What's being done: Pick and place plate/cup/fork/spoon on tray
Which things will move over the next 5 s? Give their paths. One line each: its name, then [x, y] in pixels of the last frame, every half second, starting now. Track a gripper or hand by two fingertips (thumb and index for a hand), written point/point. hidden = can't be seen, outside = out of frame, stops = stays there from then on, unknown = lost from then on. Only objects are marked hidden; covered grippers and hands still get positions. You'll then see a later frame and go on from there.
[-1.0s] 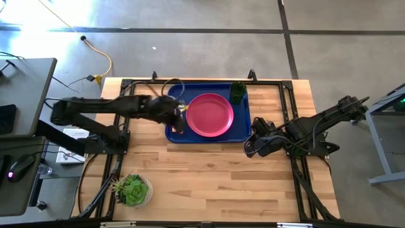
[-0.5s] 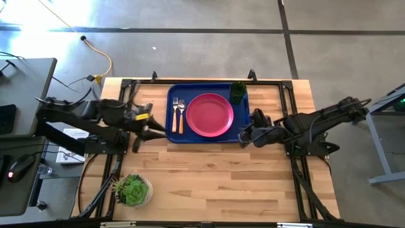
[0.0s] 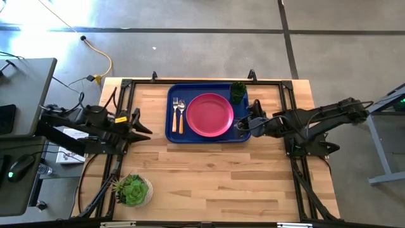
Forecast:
robot's left gripper: [153, 134]/[152, 138] [152, 136]/[150, 140] [155, 140]/[153, 144] [158, 141]/[156, 145] [159, 133]/[158, 136] [159, 130]/[159, 133] [159, 129]/[159, 133] [158, 127]/[159, 131] [158, 128]/[157, 132] [159, 132]/[158, 136] [160, 134]/[159, 138]
robot's right gripper: [233, 121]/[235, 120] [232, 119]/[234, 118] [232, 119]/[234, 118] [249, 107]/[251, 105] [278, 101]/[279, 99] [276, 110]/[276, 108] [265, 125]/[265, 123] [259, 135]/[259, 133] [257, 141]/[256, 139] stops

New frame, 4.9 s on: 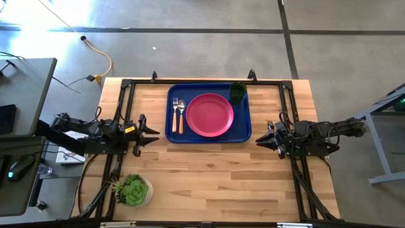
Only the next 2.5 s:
human hand: outside outside outside [0, 192]/[8, 184] [1, 176]/[13, 164] [3, 172]/[15, 163]

